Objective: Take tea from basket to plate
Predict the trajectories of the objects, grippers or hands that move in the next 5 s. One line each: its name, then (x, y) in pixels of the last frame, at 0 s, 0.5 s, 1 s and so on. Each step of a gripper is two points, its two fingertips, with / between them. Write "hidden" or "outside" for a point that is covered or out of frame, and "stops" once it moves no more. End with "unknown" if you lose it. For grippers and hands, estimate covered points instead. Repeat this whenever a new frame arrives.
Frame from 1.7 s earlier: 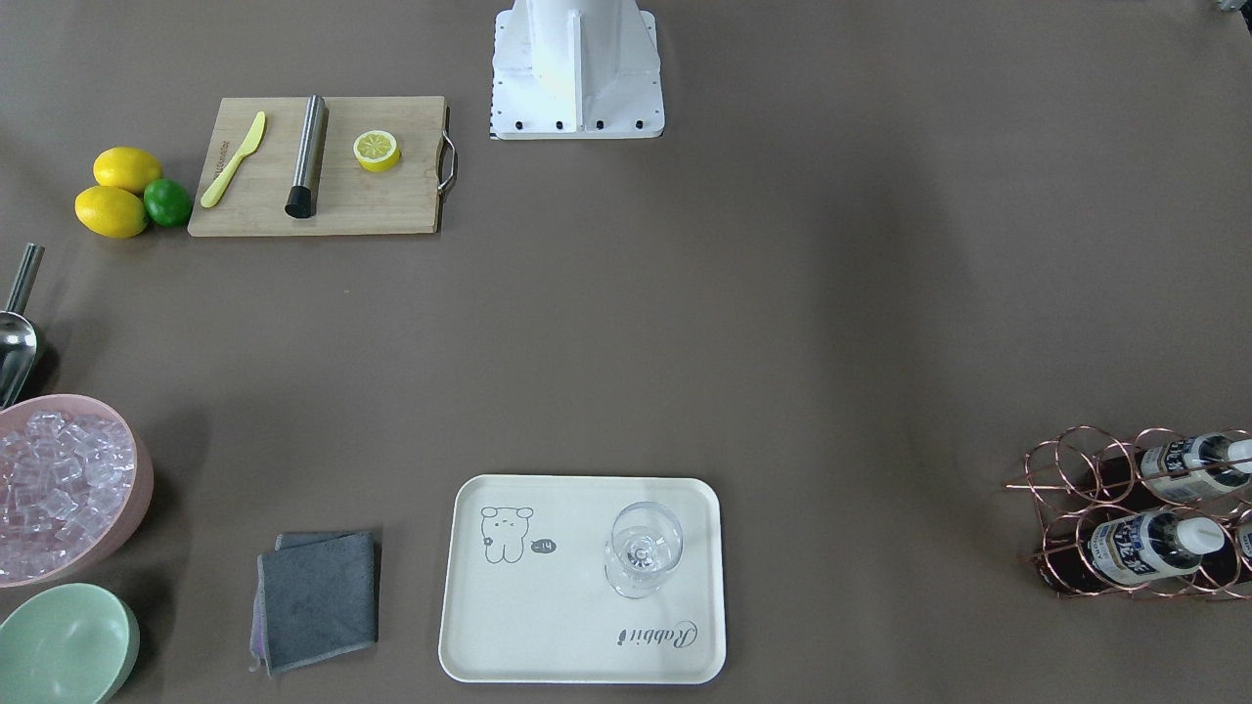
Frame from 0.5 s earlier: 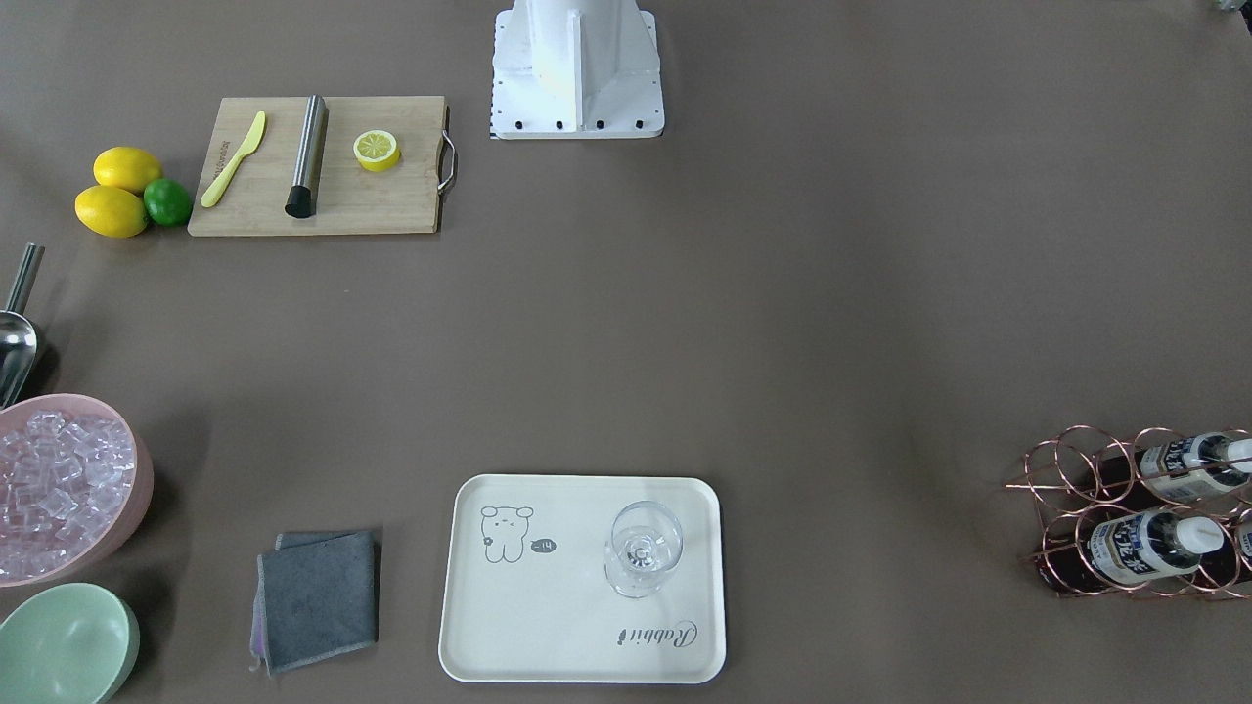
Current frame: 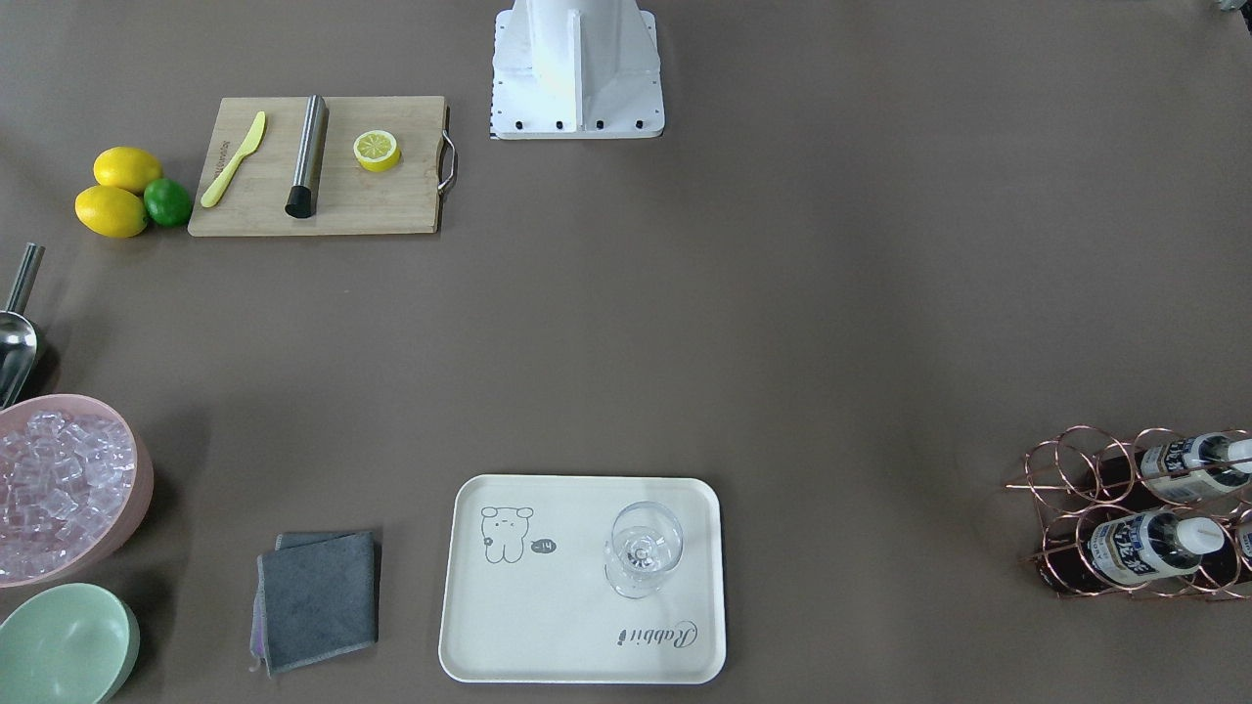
copper wire basket: (1154, 510) (1154, 510) (1149, 498) (1136, 467) (1122, 436) (1042, 395) (939, 350) (797, 307) (660, 271) (599, 246) (593, 244)
tea bottle with white cap: (1131, 550) (1131, 550) (1122, 538) (1101, 509) (1079, 481) (993, 440) (885, 395) (735, 347) (592, 303) (529, 277) (523, 275)
tea bottle with white cap: (1176, 469) (1176, 469) (1169, 457) (1152, 426) (1135, 395) (1054, 354) (951, 310) (806, 269) (664, 234) (600, 212) (593, 210)
tea bottle with white cap: (1236, 551) (1236, 551) (1233, 539) (1224, 508) (1215, 477) (1140, 435) (1041, 389) (893, 344) (745, 305) (676, 277) (669, 275)
robot's left gripper: outside outside outside outside outside (1223, 331)/(1209, 308) (998, 264)/(988, 242) (781, 201)/(774, 180) (656, 158)/(652, 139) (608, 153)/(605, 135) (595, 167)/(592, 149)
robot's right gripper: outside outside outside outside outside outside outside outside outside outside (152, 377)/(66, 428)

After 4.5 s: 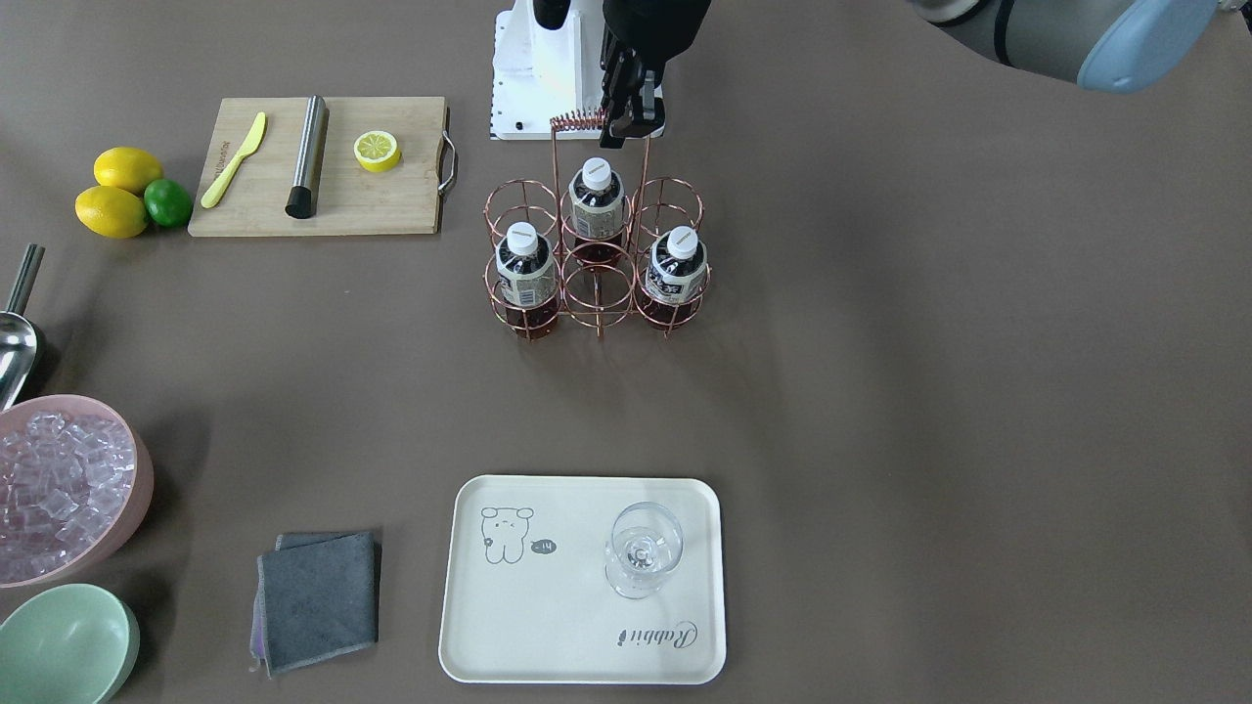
tea bottle with white cap: (526, 276) (523, 275) (519, 274) (518, 274) (518, 274) (518, 274) (518, 274) (518, 269) (518, 264) (518, 258) (514, 239)
robot's right gripper: outside (157, 376)/(72, 427) (297, 328)/(226, 390) (439, 282)/(374, 350) (508, 232)/(447, 296) (531, 211)/(473, 271) (535, 216)/(481, 268) (534, 230)/(500, 264) (534, 234)/(505, 263) (533, 217)/(512, 237) (529, 179)/(505, 200)

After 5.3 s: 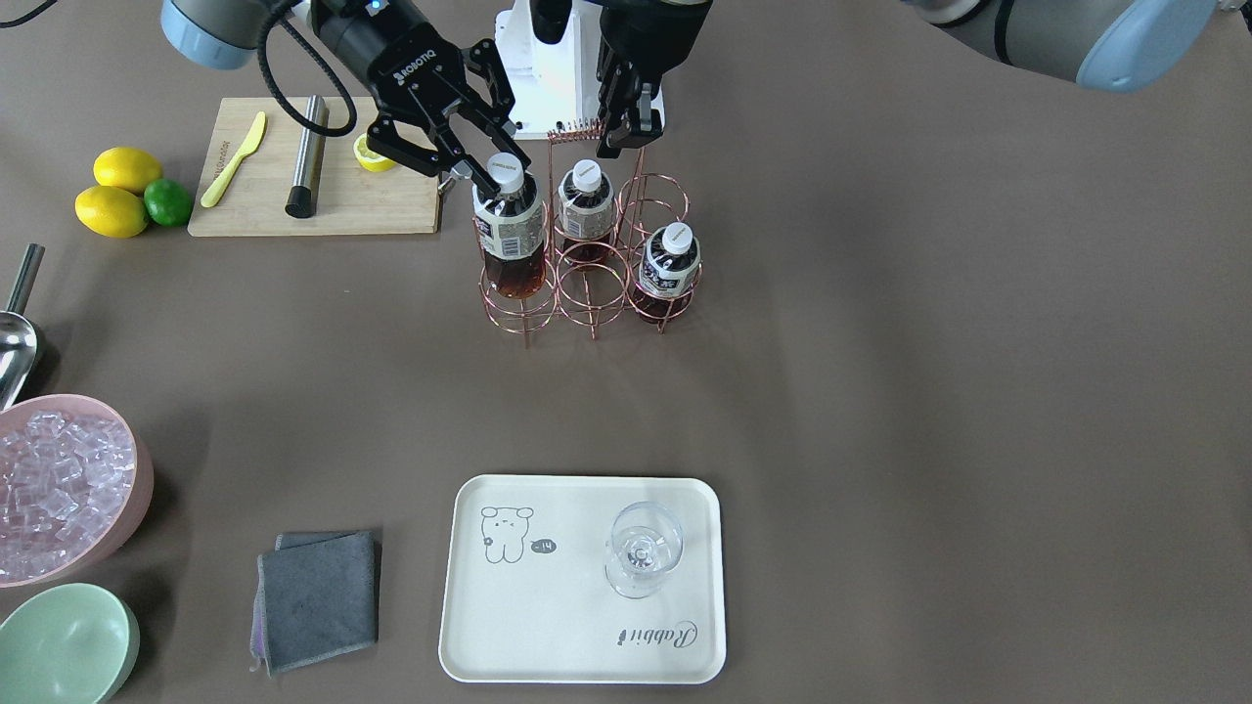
copper wire basket: (589, 244) (585, 251) (582, 257) (640, 279) (707, 302) (775, 325) (942, 384) (1102, 442) (1130, 468) (1157, 494) (1165, 503)
tea bottle with white cap: (511, 227) (414, 288) (317, 350) (358, 418) (418, 487) (478, 556) (495, 549) (509, 540) stops
tea bottle with white cap: (585, 211) (585, 217) (585, 222) (644, 241) (713, 262) (781, 282) (947, 339) (1108, 395) (1145, 421) (1182, 448) (1191, 458)
tea bottle with white cap: (667, 272) (663, 282) (660, 292) (727, 310) (804, 330) (882, 349) (1045, 410) (1200, 470) (1215, 499) (1230, 529) (1233, 541)
robot's left gripper: (603, 165)/(599, 147) (606, 167)/(602, 149) (614, 172)/(610, 153) (637, 181)/(632, 162) (760, 207)/(752, 187) (973, 265)/(962, 243) (1185, 331)/(1171, 308) outside outside outside outside
robot's right gripper: (512, 168)/(485, 192) (428, 213)/(396, 237) (280, 347)/(242, 374) (319, 490)/(280, 519) (463, 537)/(427, 562) (495, 535)/(462, 557) (509, 521)/(478, 541) (528, 498)/(461, 540) (531, 476)/(439, 533) (424, 368)/(320, 415) (115, 356)/(14, 366)

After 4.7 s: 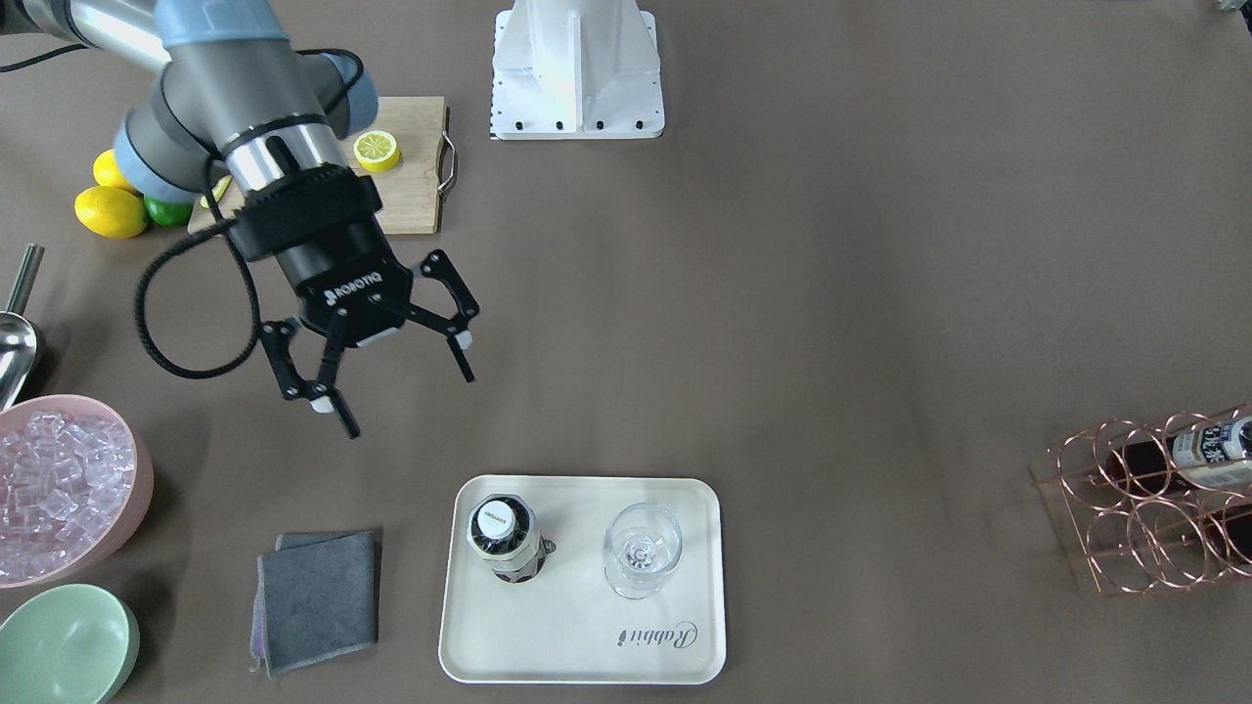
robot's right gripper: (340, 356)/(234, 395) (31, 338)/outside outside outside outside outside outside outside outside stops

